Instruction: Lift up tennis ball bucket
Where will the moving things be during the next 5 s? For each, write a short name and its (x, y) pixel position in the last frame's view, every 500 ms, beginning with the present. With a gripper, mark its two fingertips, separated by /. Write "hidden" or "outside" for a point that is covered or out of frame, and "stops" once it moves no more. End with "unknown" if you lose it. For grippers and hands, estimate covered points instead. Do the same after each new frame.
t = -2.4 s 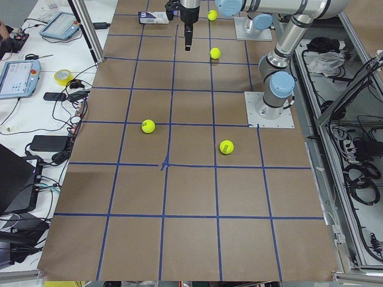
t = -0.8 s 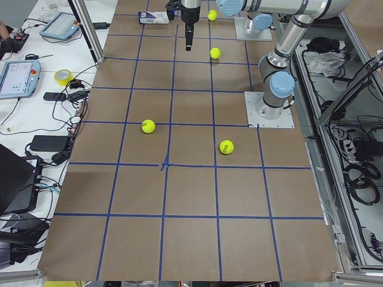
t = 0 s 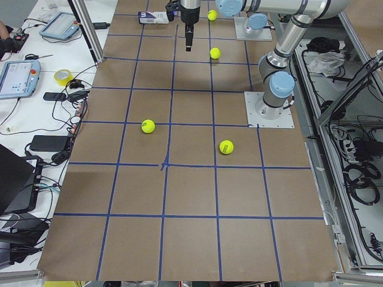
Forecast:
white and blue tennis ball can: (153, 18) (153, 18) (153, 18) (153, 18) (153, 18) (153, 19) (152, 22) (152, 24) (152, 29) (153, 38) (159, 46)
left gripper: outside outside outside (152, 20)/(153, 13) (153, 23)/(154, 15) (153, 26)/(153, 18) (153, 28)/(153, 20) (153, 30)/(152, 23) (155, 34)/(151, 28) (159, 42)/(150, 38) (165, 50)/(154, 47)
right gripper: (189, 51)/(189, 42) (189, 51)/(189, 42) (189, 51)/(189, 42) (189, 51)/(189, 42) (189, 52)/(189, 42) (189, 52)/(190, 43) (189, 53)/(189, 43) (189, 53)/(189, 43) (188, 55)/(189, 45) (187, 59)/(187, 49) (187, 61)/(188, 51)

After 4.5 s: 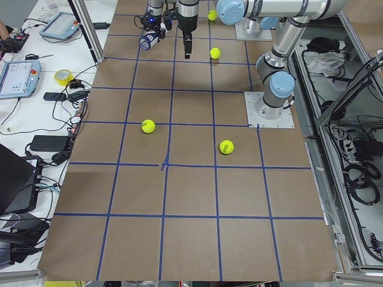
white and blue tennis ball can: (153, 37) (158, 46) (164, 55) (168, 62) (170, 68) stops
left gripper: (159, 41)/(150, 37) (164, 49)/(154, 47) (170, 57)/(159, 56) (174, 64)/(162, 64) (177, 69)/(163, 69) (174, 59)/(160, 59) (170, 45)/(156, 46) (166, 32)/(152, 32) outside outside outside
right gripper: (187, 59)/(187, 49) (187, 61)/(188, 51) (187, 62)/(188, 52) (187, 64)/(187, 54) (186, 64)/(186, 54) (186, 65)/(186, 55) (185, 65)/(185, 55) (185, 65)/(185, 55) (182, 69)/(182, 59) (178, 73)/(178, 63) (175, 77)/(175, 68)

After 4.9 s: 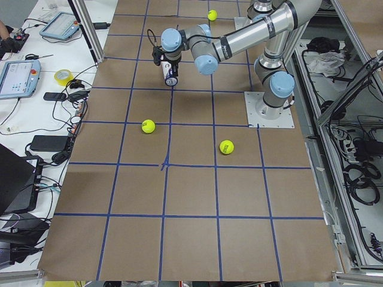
white and blue tennis ball can: (171, 69) (171, 69) (170, 69) (170, 69) (168, 69) (164, 66) (160, 64) (157, 64) (154, 64) stops
right gripper: (175, 77)/(175, 67) (172, 80)/(172, 70) (170, 82)/(170, 72) (170, 80)/(170, 72) (168, 77)/(168, 71) (164, 72)/(164, 68) (159, 67)/(159, 64) (156, 62)/(156, 60) (153, 58)/(153, 56) (152, 55)/(152, 52) (152, 56)/(152, 52)

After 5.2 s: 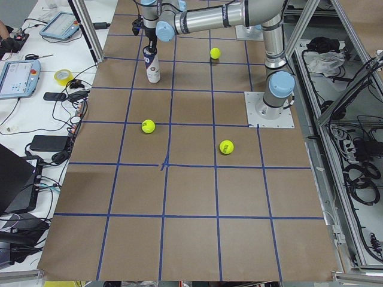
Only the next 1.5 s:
right gripper: (152, 56)/(152, 52) (157, 52)/(157, 48) (162, 49)/(162, 43) (165, 47)/(165, 41)

